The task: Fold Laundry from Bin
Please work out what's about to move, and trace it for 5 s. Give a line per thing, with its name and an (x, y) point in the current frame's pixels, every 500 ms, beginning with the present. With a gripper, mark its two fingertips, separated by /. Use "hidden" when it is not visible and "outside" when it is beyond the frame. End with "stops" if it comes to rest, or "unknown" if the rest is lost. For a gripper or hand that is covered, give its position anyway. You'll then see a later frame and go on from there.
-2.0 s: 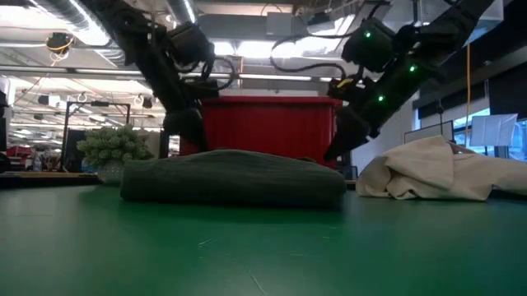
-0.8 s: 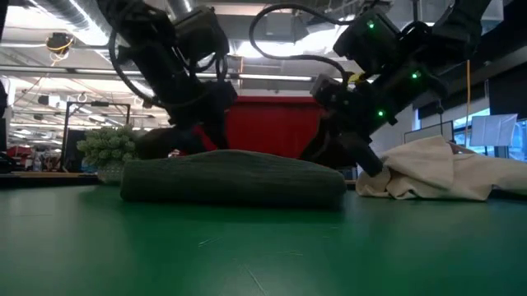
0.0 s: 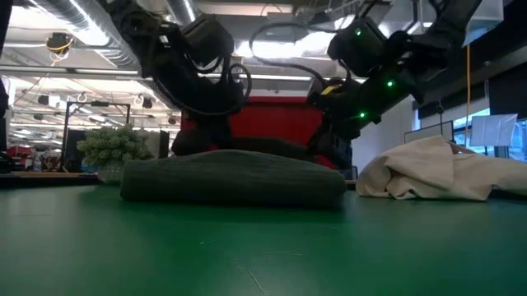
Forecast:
dark green folded shirt: (234, 175) (233, 177) (233, 179) (233, 179) (233, 179) (233, 179) (233, 179) (233, 179) (233, 180) (233, 183) (208, 185)
left gripper: (224, 154)/(231, 149) (222, 153)/(230, 149) (224, 126)/(230, 113) (207, 114)/(221, 102) (141, 72)/(173, 70) (140, 117)/(178, 109) (137, 149)/(170, 139) (133, 183)/(161, 163) (139, 198)/(165, 167) (144, 198)/(160, 175) (67, 194)/(75, 175)
right gripper: (311, 156)/(307, 151) (313, 155)/(310, 151) (309, 154)/(308, 150) (286, 109)/(285, 103) (300, 52)/(295, 44) (302, 74)/(298, 67) (316, 132)/(304, 112) (327, 183)/(308, 154) (332, 201)/(314, 169) (332, 202)/(323, 179) (362, 193)/(358, 171)

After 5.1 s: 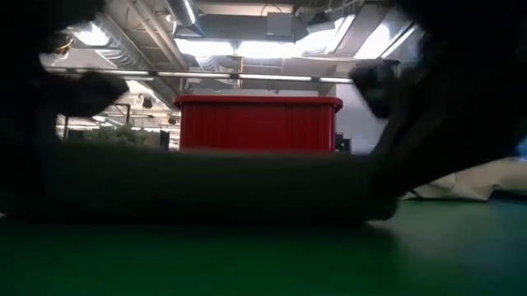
dark green folded shirt: (199, 185) (206, 113) (206, 122) (185, 134) (165, 146) (147, 158) (138, 167) (134, 170) stops
left gripper: (41, 193)/(49, 173) outside outside outside outside (46, 118)/(51, 113) (65, 159)/(70, 155) (75, 168)/(81, 163) (88, 156)/(96, 149) (120, 127)/(127, 120) (124, 87)/(130, 82)
right gripper: (372, 191)/(368, 166) (366, 59)/(364, 43) (361, 71)/(358, 54) (317, 85)/(315, 73) (273, 99)/(271, 92) (251, 128)/(249, 123) (259, 164)/(256, 160) (263, 174)/(260, 169) (263, 170)/(260, 164) (263, 160)/(259, 155) (231, 123)/(228, 118)

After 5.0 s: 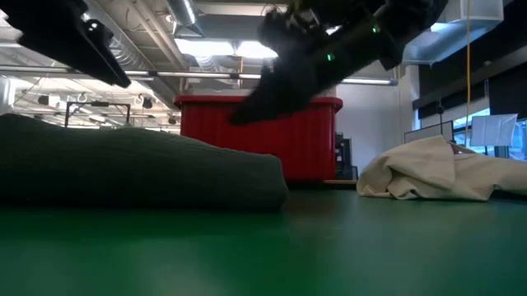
dark green folded shirt: (131, 168) (131, 168) (130, 169) (128, 171) (130, 173) (136, 175) (142, 177) (111, 176) (99, 181) stops
left gripper: (124, 87)/(130, 82) (118, 71)/(124, 66) (88, 107)/(97, 101) (59, 143)/(70, 135) (35, 167)/(47, 159) (20, 173)/(30, 167) (4, 179)/(12, 174) (54, 177)/(62, 173) (58, 152)/(66, 148) (69, 75)/(75, 70) (76, 50)/(81, 45)
right gripper: (231, 123)/(228, 118) (213, 89)/(207, 76) (229, 117)/(223, 107) (244, 146)/(239, 138) (251, 164)/(246, 158) (243, 167)/(238, 160) (236, 170)/(231, 163) (234, 183)/(226, 171) (259, 173)/(254, 169) (190, 125)/(186, 120) (165, 139)/(161, 133)

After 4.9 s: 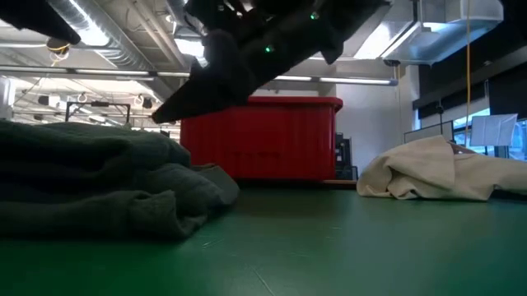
dark green folded shirt: (99, 181) (106, 181) (122, 190) (150, 197) (256, 191) (361, 185) (453, 180) (453, 177) (453, 177) (456, 177) (479, 178)
left gripper: (76, 44)/(81, 39) (75, 58)/(80, 53) (72, 58)/(77, 53) (70, 58)/(75, 53) (68, 58)/(73, 52) (66, 57)/(71, 51) (64, 57)/(70, 51) (62, 58)/(68, 53) (65, 56)/(70, 50) (80, 46)/(85, 40) (88, 50)/(93, 44)
right gripper: (156, 123)/(152, 117) (172, 143)/(168, 137) (155, 80)/(150, 72) (154, 30)/(149, 22) (255, 67)/(250, 60) (357, 104)/(352, 98) (435, 123)/(430, 119) (365, 55)/(359, 51) (335, 142)/(326, 135) (391, 184)/(383, 178) (443, 195)/(434, 189)

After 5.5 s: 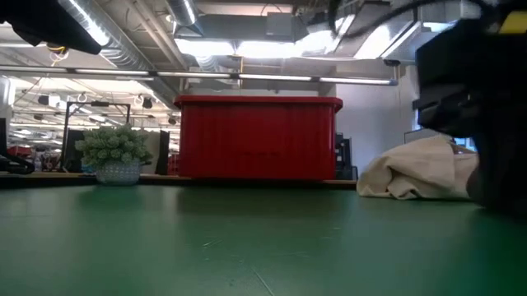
left gripper: (95, 54)/(101, 49) (96, 54)/(102, 49) (98, 55)/(104, 49) (109, 62)/(114, 57) (111, 66)/(116, 60) (121, 63)/(126, 57) (143, 54)/(148, 48) (168, 39)/(173, 34) (173, 32)/(178, 27) stops
right gripper: (497, 207)/(489, 201) outside outside outside outside outside (367, 103)/(362, 98) (287, 50)/(283, 44) (281, 41)/(277, 35) stops

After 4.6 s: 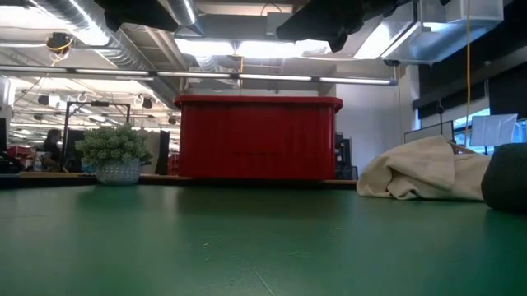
left gripper: (173, 32)/(178, 27) (173, 32)/(178, 27) (175, 36)/(180, 32) (177, 40)/(182, 36) (181, 50)/(186, 46) (188, 67)/(192, 64) (194, 79)/(198, 77) (198, 85)/(202, 82) (202, 90)/(207, 87) (207, 95)/(211, 92) (210, 92)/(213, 90)
right gripper: (279, 39)/(276, 32) (279, 39)/(276, 32) (277, 29)/(274, 22) (275, 18)/(271, 12) (277, 25)/(274, 20) (286, 57)/(283, 53) (289, 78)/(287, 74) (285, 83)/(283, 79) (281, 87)/(279, 84) stops

